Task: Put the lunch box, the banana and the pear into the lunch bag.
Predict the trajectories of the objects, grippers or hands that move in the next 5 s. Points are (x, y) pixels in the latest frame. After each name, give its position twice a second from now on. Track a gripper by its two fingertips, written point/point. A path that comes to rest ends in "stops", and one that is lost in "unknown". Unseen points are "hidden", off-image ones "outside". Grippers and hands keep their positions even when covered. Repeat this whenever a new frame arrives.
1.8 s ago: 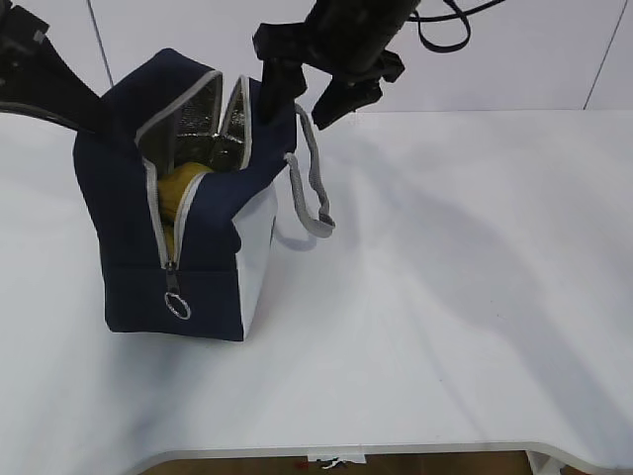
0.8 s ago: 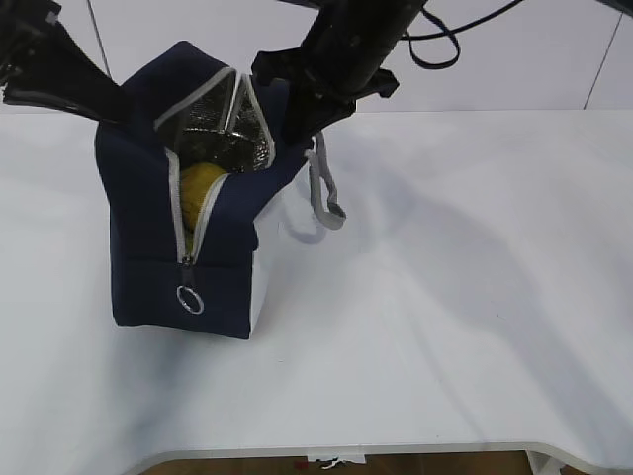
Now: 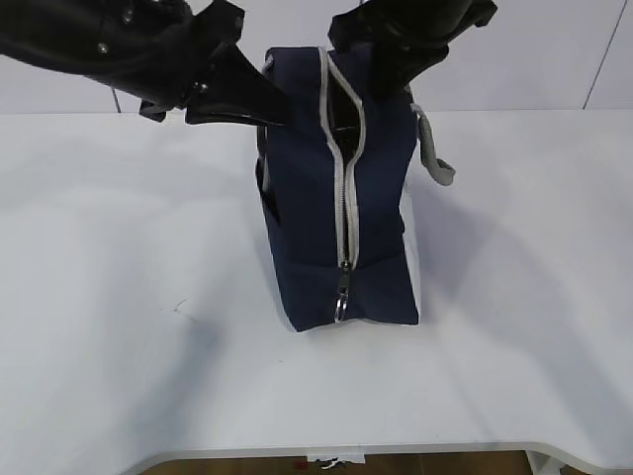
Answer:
navy lunch bag: (338, 188) (343, 192) (351, 201) (356, 206) stops
robot's left gripper: (285, 112)/(285, 112) (290, 117)/(296, 113) (278, 98)/(297, 83) (247, 125)/(267, 114) (144, 181)/(170, 179) (48, 168)/(78, 171) stops
robot's right gripper: (379, 94)/(380, 94) (367, 95)/(376, 93) (358, 65)/(393, 59) outside (437, 45)/(480, 44) (456, 153)/(494, 138) (448, 165)/(486, 149) (388, 259)/(419, 223) (423, 301)/(460, 275) (382, 322)/(417, 298) (363, 348)/(396, 322)

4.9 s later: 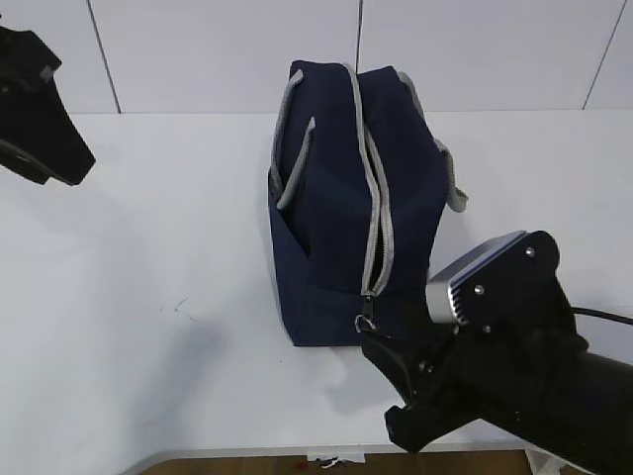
navy lunch bag: (356, 206) (356, 206) (356, 206) (356, 206) (356, 206) (356, 206) (356, 206) (350, 203) (337, 199) (329, 207) (326, 220)
robot's left gripper: (51, 169)/(81, 171) (52, 169)/(81, 170) (52, 169)/(80, 170) (53, 169)/(79, 170) (54, 169)/(80, 170) (60, 169)/(86, 170) (78, 168)/(104, 166) (83, 171)/(109, 168) (65, 254)/(88, 259) (123, 239)/(141, 249) (192, 231)/(213, 242)
robot's right gripper: (365, 343)/(398, 317) (359, 355)/(392, 331) (360, 348)/(393, 328) (347, 357)/(379, 336) (350, 357)/(372, 342) (360, 337)/(365, 334) (362, 339)/(362, 339) (382, 308)/(382, 308) (345, 212)/(345, 212) (327, 131)/(327, 131) (338, 115)/(338, 115)

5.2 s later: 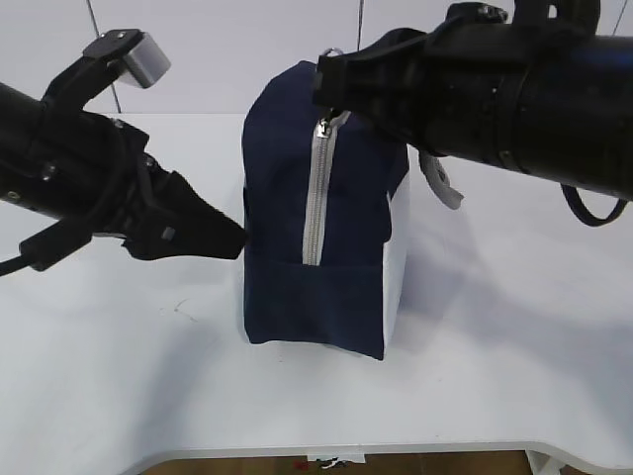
navy lunch bag: (324, 213) (324, 216) (318, 225) (304, 239) (288, 255) (275, 267) (264, 277) (252, 287) (246, 288) (240, 284) (230, 266)
robot's left gripper: (222, 224)/(241, 239) (256, 189)/(279, 200) (260, 218)/(260, 219) (233, 233)/(233, 234) (194, 252)/(194, 253) (156, 240)/(157, 240) (156, 225)/(175, 251) (178, 93)/(209, 108) (235, 126)/(262, 135) (245, 140)/(246, 141) (228, 120)/(229, 120)
robot's right gripper: (332, 80)/(332, 80) (327, 87)/(327, 87) (320, 66)/(320, 66) (379, 38)/(379, 38) (370, 52)/(370, 52) (374, 75)/(374, 75) (342, 100)/(342, 100) (336, 121)/(336, 121) (328, 103)/(328, 103) (330, 89)/(330, 89) (363, 108)/(363, 108)

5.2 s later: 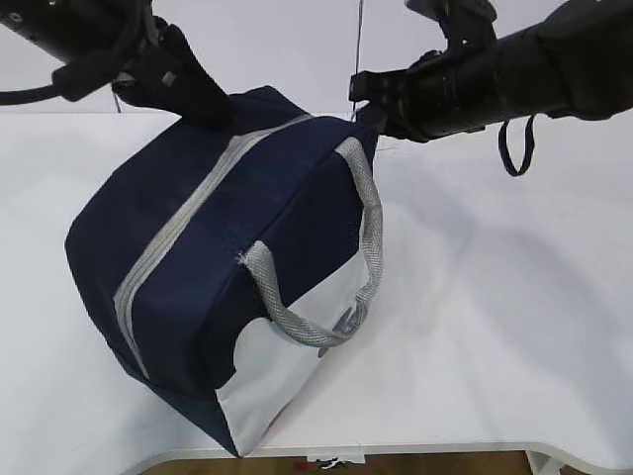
navy lunch bag: (226, 260) (213, 255) (219, 257) stops
robot's left gripper: (221, 111)/(221, 111) (213, 102)/(213, 103) (232, 114)/(233, 114) (238, 115)/(240, 116) (226, 122)/(246, 131) (153, 84)/(177, 94) (78, 24)/(108, 29) outside outside stops
robot's right gripper: (367, 128)/(367, 128) (360, 155)/(360, 155) (356, 144)/(375, 147) (343, 118)/(369, 117) (403, 92)/(433, 88) (438, 56)/(473, 53) (538, 52)/(579, 48) outside outside stops

